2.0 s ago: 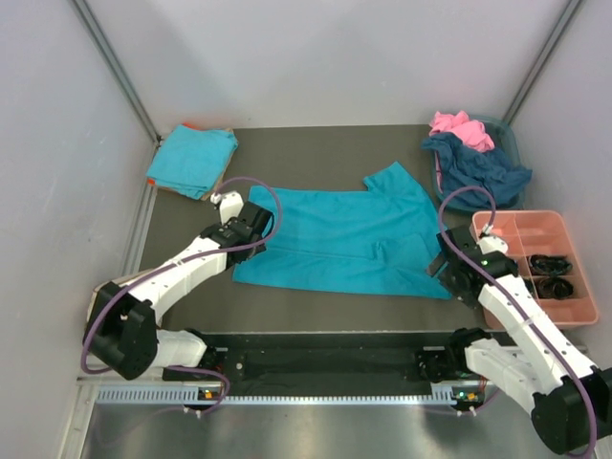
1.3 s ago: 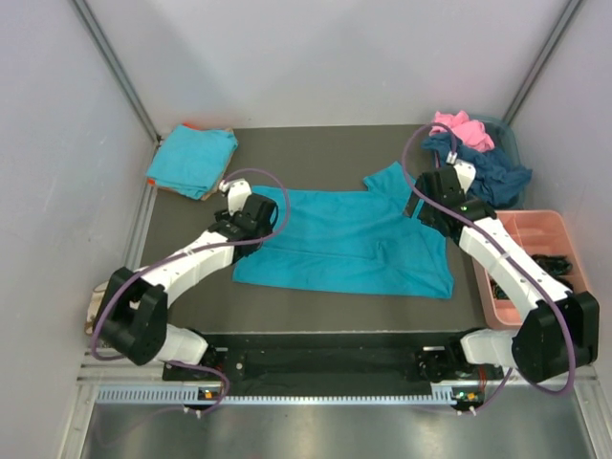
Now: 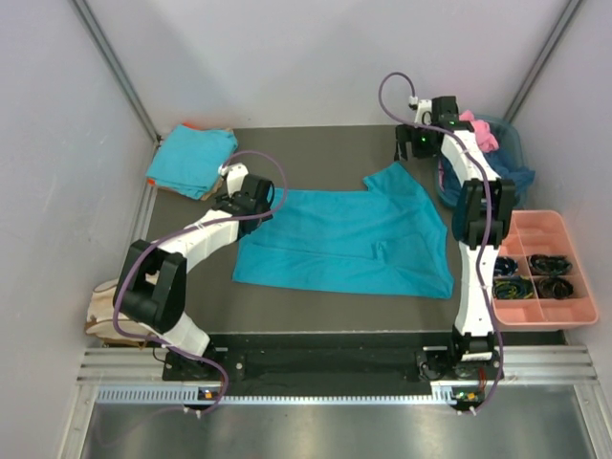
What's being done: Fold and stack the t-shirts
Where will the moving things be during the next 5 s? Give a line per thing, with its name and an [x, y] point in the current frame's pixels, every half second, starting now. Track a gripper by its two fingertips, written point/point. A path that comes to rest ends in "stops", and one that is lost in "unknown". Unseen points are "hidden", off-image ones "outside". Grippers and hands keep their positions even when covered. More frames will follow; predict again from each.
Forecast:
blue-green plastic basket: [481, 163] [494, 162] [500, 162] stops
navy blue t-shirt: [481, 171] [491, 171] stops
robot's left gripper: [235, 221]/[259, 212] [237, 223]/[259, 215] [236, 225]/[259, 217] [235, 228]/[258, 220] [235, 230]/[257, 222] [234, 231]/[257, 224] [234, 231]/[256, 223] [231, 207]/[254, 199] [239, 196]/[262, 193] [240, 188]/[263, 185] [243, 189]/[258, 186]
robot's right gripper: [395, 160]/[419, 156] [402, 170]/[428, 165] [402, 169]/[427, 166] [393, 167]/[416, 165] [392, 165]/[408, 164] [389, 168]/[402, 166] [394, 171]/[395, 171] stops

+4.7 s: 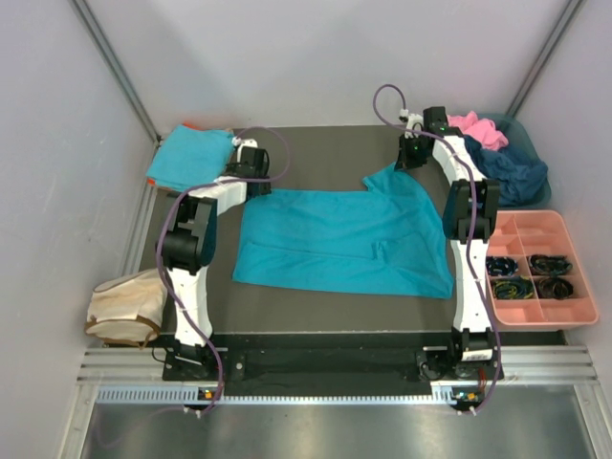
robot's left gripper: [241, 191]/[261, 188] [246, 189]/[260, 186] [248, 190]/[260, 187] [251, 191]/[254, 190] [253, 191]/[253, 191] [250, 198]/[250, 198] [249, 194]/[249, 194] [242, 199]/[242, 199] [238, 205]/[238, 205] stops
robot's right gripper: [394, 171]/[394, 171] [394, 170]/[394, 170] [394, 170]/[394, 170] [394, 170]/[394, 170] [394, 170]/[394, 170] [402, 166]/[402, 166] [405, 161]/[405, 161] [403, 159]/[403, 159] [407, 163]/[407, 163] [414, 169]/[414, 169] [417, 204]/[417, 204]

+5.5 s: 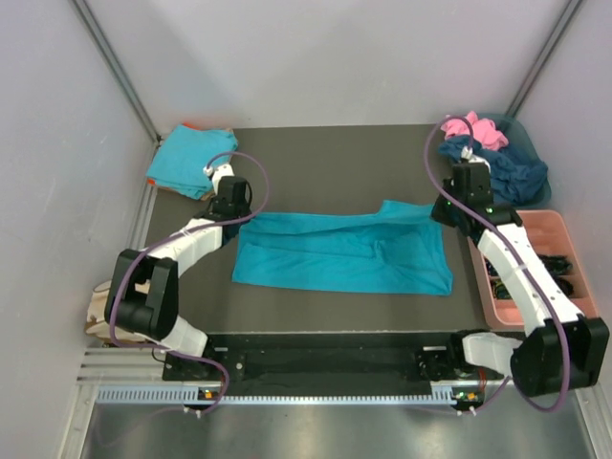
teal t-shirt: [344, 251] [343, 256] [344, 251] [345, 240] [345, 235] [345, 234] [345, 238] [345, 243] [344, 250] [343, 255] [343, 255]
robot's left gripper: [242, 212]/[242, 212] [240, 221]/[240, 221] [240, 212]/[240, 212] [245, 200]/[245, 200] [244, 192]/[244, 192] [247, 185]/[247, 185] [244, 196]/[244, 196] [241, 204]/[241, 204] [238, 208]/[238, 208] [236, 225]/[236, 225] [235, 229]/[235, 229]
robot's right gripper: [434, 212]/[434, 212] [434, 235]/[434, 235] [428, 209]/[428, 209] [420, 175]/[420, 175] [419, 161]/[419, 161] [420, 161]/[420, 161] [424, 178]/[424, 178] [432, 193]/[432, 193] [432, 216]/[432, 216] [432, 233]/[432, 233] [433, 236]/[433, 236]

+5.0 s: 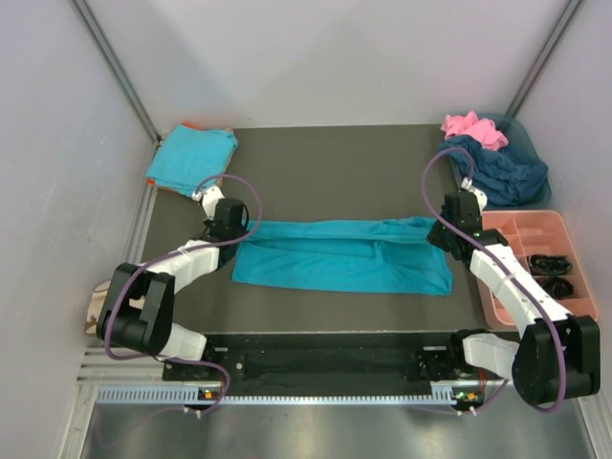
robot's left gripper: [235, 229]/[235, 229] [235, 237]/[235, 237] [231, 245]/[233, 244] [212, 250]/[231, 236] [208, 244]/[227, 228] stops
robot's right gripper: [433, 236]/[433, 236] [432, 244]/[432, 244] [431, 250]/[431, 250] [433, 252]/[433, 252] [431, 247]/[444, 254] [412, 230]/[432, 239] [389, 223]/[408, 229] [374, 227]/[392, 232] [376, 236]/[394, 241] [381, 251]/[401, 256] [375, 226]/[395, 230]

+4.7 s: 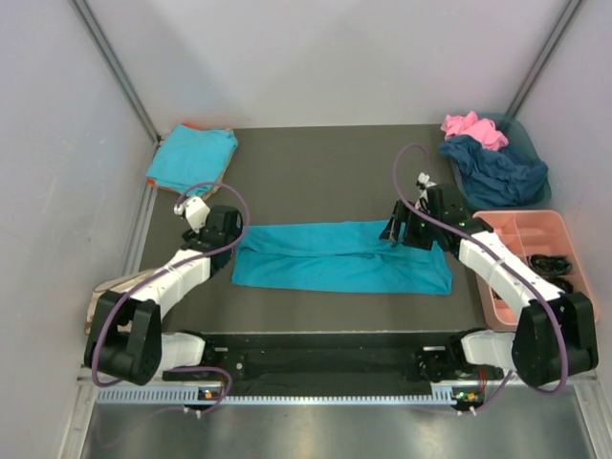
robot's left gripper: [210, 247]/[229, 231] [209, 246]/[228, 230] [209, 247]/[228, 232] [211, 248]/[230, 233] [215, 237]/[234, 224] [202, 227]/[222, 212] [193, 226]/[214, 209] [191, 227]/[213, 210] stops
robot's right gripper: [381, 237]/[401, 242] [374, 229]/[394, 234] [380, 256]/[400, 261] [379, 258]/[400, 263] [352, 236]/[372, 238] [295, 230]/[313, 229] [261, 238]/[279, 235] [256, 246]/[273, 243] [250, 256]/[265, 252] [244, 263]/[259, 258] [244, 274]/[259, 268]

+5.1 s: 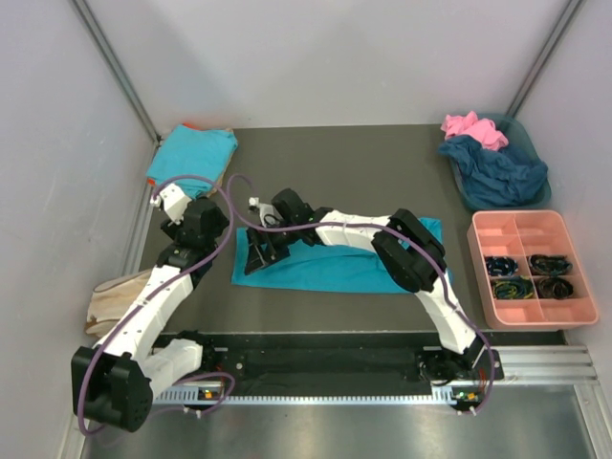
robot's left gripper: [192, 231]/[213, 214] [195, 226]/[217, 210] [224, 227]/[238, 220] [231, 228]/[239, 224] [231, 233]/[242, 227] [234, 240]/[242, 235] [238, 239]/[238, 239] [232, 229]/[232, 229] [231, 225]/[231, 225] [221, 227]/[238, 218] [225, 206]/[243, 198]
robot's right gripper: [245, 274]/[259, 268] [267, 265]/[287, 254] [315, 253]/[343, 244] [324, 256]/[353, 249] [325, 258]/[354, 250] [325, 259]/[354, 251] [325, 259]/[354, 251] [325, 259]/[354, 252] [327, 261]/[356, 253] [343, 257]/[374, 251] [368, 263]/[402, 264]

